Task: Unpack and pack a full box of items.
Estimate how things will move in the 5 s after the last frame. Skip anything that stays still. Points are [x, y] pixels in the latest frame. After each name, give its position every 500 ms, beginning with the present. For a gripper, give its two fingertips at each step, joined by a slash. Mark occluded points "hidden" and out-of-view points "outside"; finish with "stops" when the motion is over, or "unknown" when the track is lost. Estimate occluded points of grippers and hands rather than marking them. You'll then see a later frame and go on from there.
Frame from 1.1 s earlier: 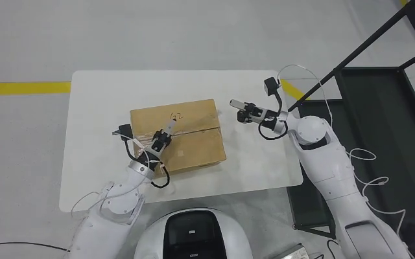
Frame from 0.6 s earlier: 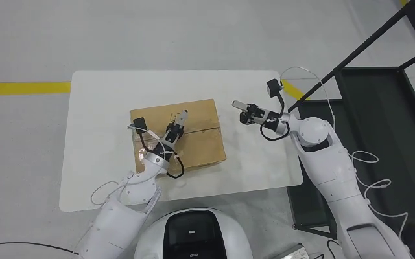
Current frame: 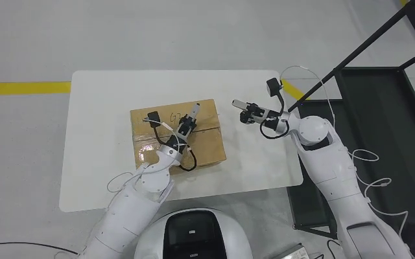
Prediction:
robot's left gripper: [192, 117]/[198, 105] [206, 117]/[213, 104] [216, 126]/[227, 117] [214, 129]/[223, 116] [194, 124]/[197, 115] [148, 136]/[147, 127] [110, 132]/[109, 120] [93, 136]/[89, 121] [65, 134]/[59, 117] [69, 132]/[64, 115] [77, 134]/[73, 118]
robot's right gripper: [233, 101]/[240, 113] [235, 101]/[242, 113] [233, 101]/[240, 113] [232, 100]/[239, 112] [240, 95]/[249, 107] [233, 101]/[241, 102] [222, 112]/[226, 103] [198, 106]/[197, 113] [175, 118]/[183, 127] [191, 107]/[200, 120] [220, 95]/[227, 111]

